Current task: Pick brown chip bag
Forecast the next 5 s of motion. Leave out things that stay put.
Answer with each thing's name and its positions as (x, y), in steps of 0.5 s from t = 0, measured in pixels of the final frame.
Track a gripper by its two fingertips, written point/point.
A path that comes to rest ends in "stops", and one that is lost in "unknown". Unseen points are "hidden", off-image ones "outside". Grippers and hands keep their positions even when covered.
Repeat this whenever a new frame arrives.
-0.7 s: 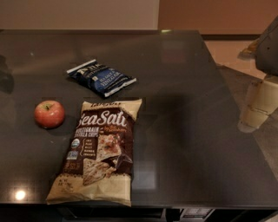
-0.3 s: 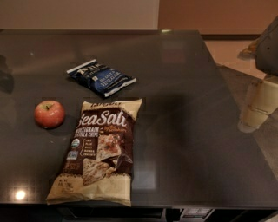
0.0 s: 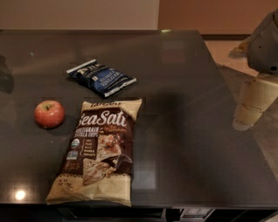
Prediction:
robot gripper: (229, 55)/(238, 128) (201, 54)/(219, 123) (177, 58)/(204, 124) (155, 65)/(192, 129) (135, 72)/(179, 133) (116, 80)/(165, 137) (101, 87)/(153, 140) (91, 94)/(145, 142) (90, 100)/(145, 143) (91, 105)/(142, 141) (100, 112)/(132, 134)

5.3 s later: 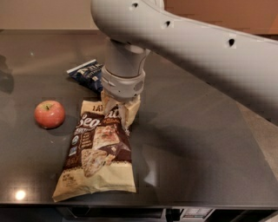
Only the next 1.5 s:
brown chip bag: (101, 148) (111, 136) (118, 118) (120, 104)
robot gripper: (106, 116)/(126, 129) (117, 107)/(125, 115) (122, 87)/(129, 95) (125, 72)/(131, 81)

